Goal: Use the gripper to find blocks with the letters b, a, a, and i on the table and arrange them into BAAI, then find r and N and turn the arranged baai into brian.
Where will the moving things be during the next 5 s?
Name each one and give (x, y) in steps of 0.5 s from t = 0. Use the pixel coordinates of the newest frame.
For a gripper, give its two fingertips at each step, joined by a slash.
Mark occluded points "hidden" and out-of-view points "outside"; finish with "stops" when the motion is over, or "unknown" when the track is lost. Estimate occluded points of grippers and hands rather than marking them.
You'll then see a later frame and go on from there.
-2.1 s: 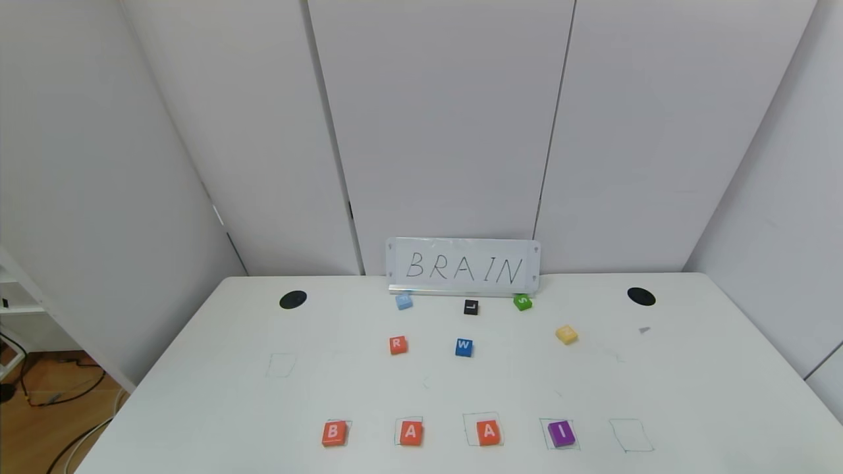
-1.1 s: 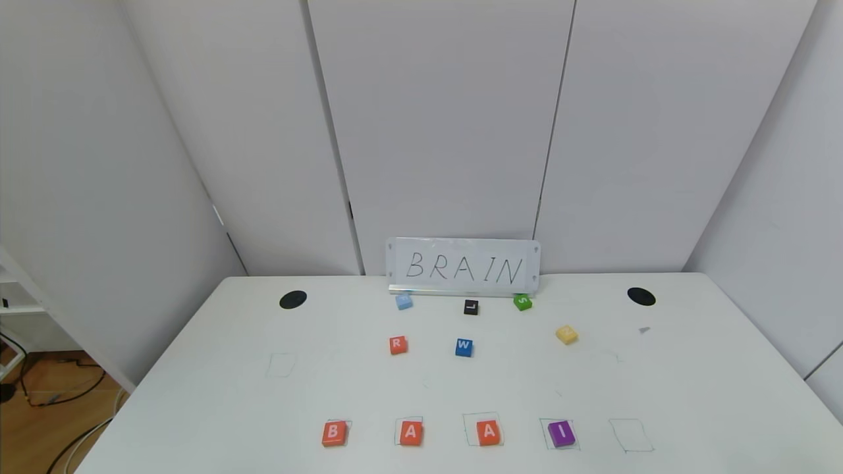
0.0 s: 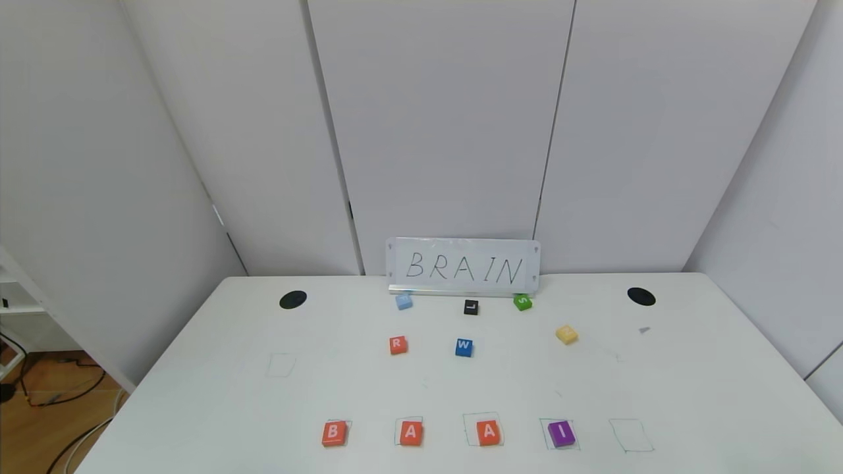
robot's left gripper: outside outside outside outside outside outside/(63, 406) (64, 371)/(162, 377) (124, 363)/(211, 362) (166, 357)/(247, 349) (206, 354)/(288, 343) (271, 366)/(349, 352)
robot's right gripper: outside outside outside outside outside outside (818, 370)/outside (754, 353)/(837, 346) (712, 339)/(787, 332) stops

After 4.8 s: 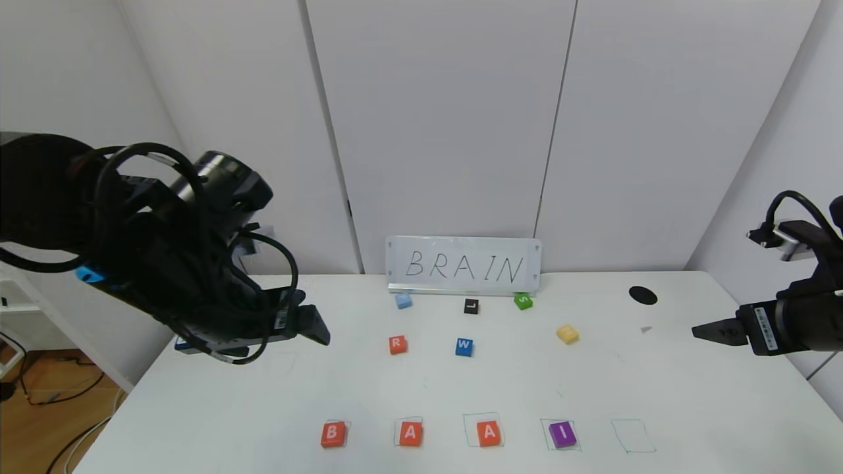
red letter A block: (411, 433) (411, 433) (411, 433) (411, 433) (411, 433) (411, 433) (411, 433) (411, 433) (411, 433) (410, 432) (396, 415)
robot's left gripper: (243, 356)/(323, 342) (304, 381)/(381, 369) (340, 396)/(414, 388) (367, 411)/(437, 407) (380, 428)/(447, 423) (375, 438)/(440, 434) (379, 440)/(443, 434) (392, 440)/(431, 436) (404, 437)/(421, 435) (402, 436)/(419, 434) (387, 418)/(405, 416)

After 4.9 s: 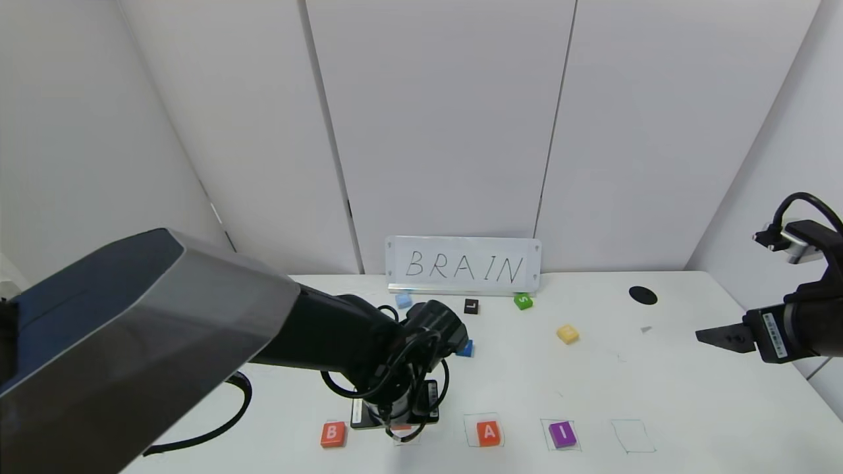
red letter A block: (402, 419) (362, 392) (324, 378) (291, 364) (277, 363) stops
robot's left gripper: (391, 420)/(409, 418) (353, 392)/(371, 391) (313, 379)/(331, 378) (283, 364)/(301, 363) (267, 362)/(283, 361) (264, 368)/(280, 367) (267, 367)/(283, 366) (268, 367)/(283, 366) (256, 367)/(296, 366) (251, 360)/(302, 357) (264, 354)/(323, 344)

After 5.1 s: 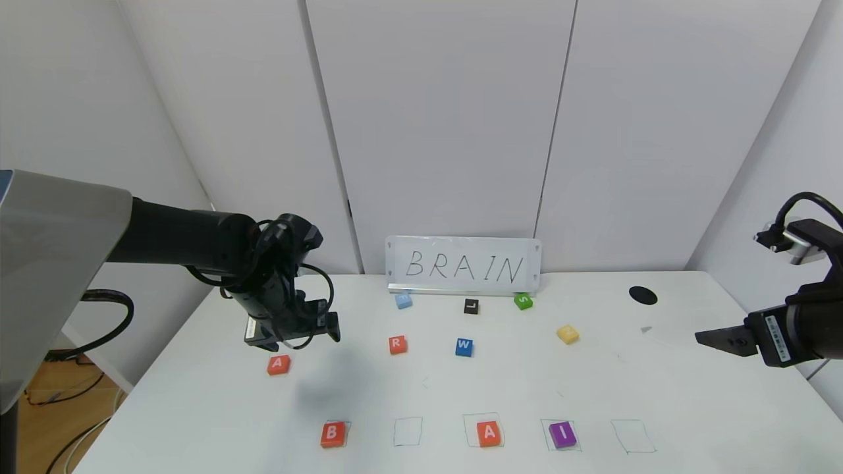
robot's left gripper: (274, 351)/(333, 340) (307, 347)/(366, 331) (335, 343)/(390, 327) (355, 345)/(407, 330) (364, 348)/(414, 335) (365, 354)/(415, 342) (376, 352)/(409, 344) (386, 351)/(400, 348) (386, 350)/(400, 347) (389, 354)/(404, 351) (399, 370)/(414, 368)

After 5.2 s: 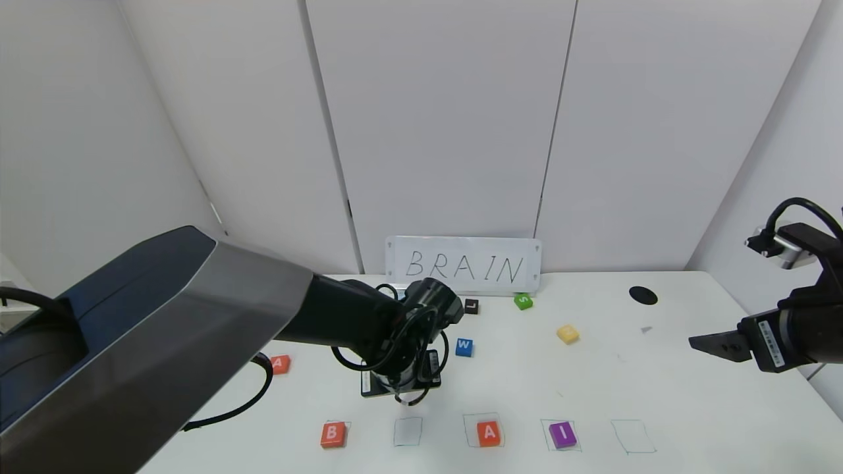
robot's left gripper: (398, 386)/(414, 383) (395, 413)/(412, 411) (394, 435)/(412, 433) (400, 437)/(417, 435) (398, 439)/(415, 437) (386, 439)/(429, 435) (382, 429)/(438, 423) (360, 377)/(424, 379) (293, 339)/(362, 350) (257, 327)/(328, 336) (247, 325)/(319, 332)
robot's right gripper: (702, 349)/(773, 332) (701, 350)/(772, 332) (699, 352)/(769, 334) (697, 354)/(766, 336) (696, 354)/(765, 336) (696, 355)/(765, 337) (695, 355)/(765, 337) (693, 361)/(761, 341) (688, 361)/(754, 341) (664, 346)/(725, 324) (623, 331)/(676, 312)

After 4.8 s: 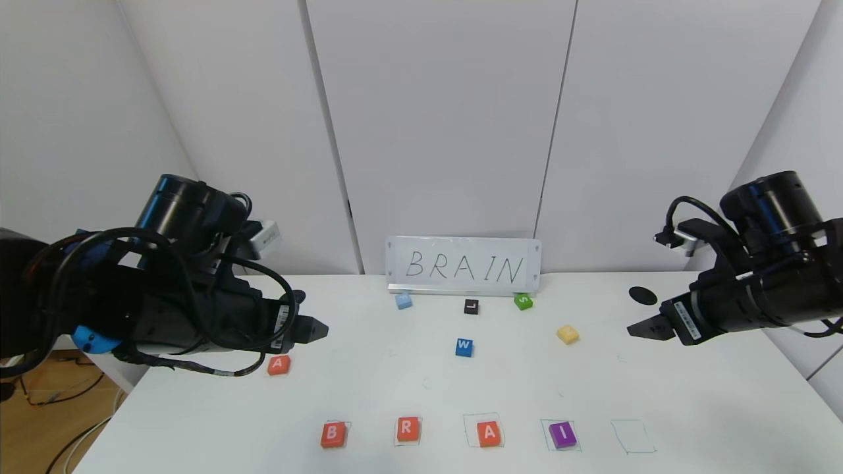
yellow letter block: (566, 334) (566, 334) (566, 334) (566, 334) (566, 334) (566, 334) (566, 334) (566, 334) (568, 335) (572, 336) (589, 337)
robot's left gripper: (250, 325)/(322, 332) (248, 327)/(320, 335) (250, 326)/(321, 335) (253, 330)/(322, 338) (256, 334)/(325, 343) (259, 335)/(326, 344) stops
robot's right gripper: (637, 335)/(693, 315) (603, 327)/(652, 310) (575, 320)/(618, 307) (562, 326)/(603, 313) (547, 341)/(584, 324) (545, 343)/(582, 325) (547, 342)/(584, 325) (553, 341)/(580, 329) (562, 337)/(572, 333) (565, 339)/(576, 334) (588, 348)/(598, 341)

